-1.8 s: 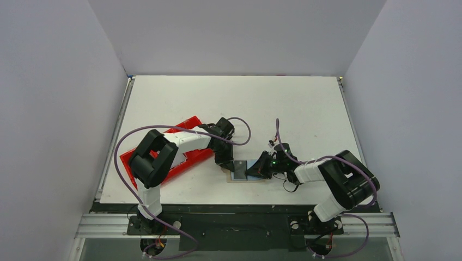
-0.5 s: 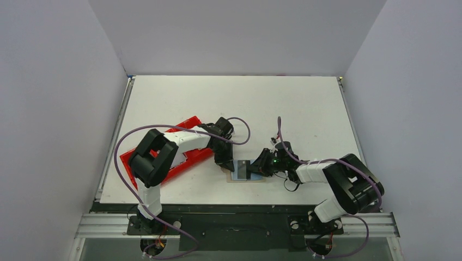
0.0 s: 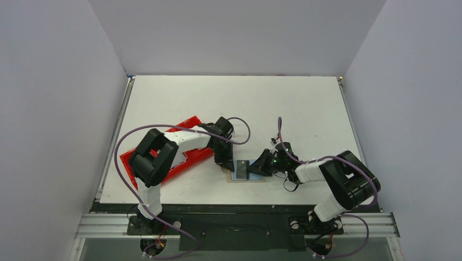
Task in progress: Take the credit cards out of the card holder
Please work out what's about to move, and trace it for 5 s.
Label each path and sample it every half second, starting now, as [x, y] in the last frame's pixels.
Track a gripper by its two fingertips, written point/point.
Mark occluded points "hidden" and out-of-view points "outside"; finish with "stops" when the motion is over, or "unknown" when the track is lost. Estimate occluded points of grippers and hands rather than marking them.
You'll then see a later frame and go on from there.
black credit card: [242, 169] [252, 169] [255, 168] [252, 152] [247, 140] [241, 137] [237, 139] [228, 141] [190, 141] [169, 150] [156, 161]
robot's left gripper: [234, 170]/[234, 170] [234, 170]/[234, 170] [234, 169]/[234, 169] [236, 152]/[243, 151] [234, 137]/[240, 134] [236, 136]/[241, 132] [240, 134]/[240, 134] [231, 139]/[231, 139] [189, 135]/[189, 135] [154, 147]/[154, 147] [145, 165]/[145, 165]
robot's right gripper: [248, 169]/[248, 169] [257, 168]/[257, 168] [260, 167]/[260, 167] [259, 153]/[259, 153] [250, 137]/[250, 137] [247, 135]/[247, 135] [243, 138]/[243, 138] [242, 138]/[250, 143] [248, 138]/[259, 143] [249, 142]/[260, 147] [246, 144]/[258, 148]

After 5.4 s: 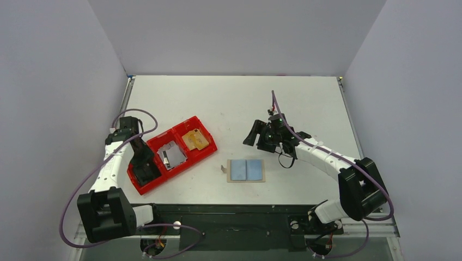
robot's left gripper: [145, 166]/[150, 162] [139, 153]/[148, 146] [169, 140]/[180, 136] [195, 150]/[205, 148] [198, 154]/[208, 152] [202, 156]/[212, 154] [209, 161]/[219, 159] [223, 167]/[230, 166] [226, 167]/[234, 166] [229, 172]/[237, 172] [230, 171]/[237, 170]
robot's right gripper: [244, 142]/[256, 146] [242, 143]/[254, 147] [241, 147]/[253, 151] [236, 160]/[248, 161] [235, 166]/[244, 166] [235, 169]/[243, 169] [239, 167]/[239, 167] stops

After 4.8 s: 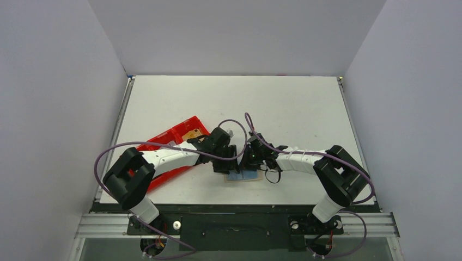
robot's left gripper: [231, 172]/[238, 172] [229, 171]/[237, 170] [233, 170]/[235, 170] [234, 170]/[234, 170] [238, 168]/[238, 168] [250, 165]/[251, 165] [258, 160]/[261, 160] [259, 162]/[263, 162] [242, 154]/[246, 154] [234, 164]/[235, 164] [234, 166]/[234, 166]
robot's right gripper: [238, 168]/[238, 168] [238, 168]/[238, 168] [238, 168]/[238, 168] [237, 166]/[242, 167] [249, 153]/[256, 155] [260, 152]/[267, 154] [268, 150]/[275, 153] [270, 153]/[278, 156] [259, 157]/[265, 158] [244, 163]/[247, 163] [242, 165]/[244, 165]

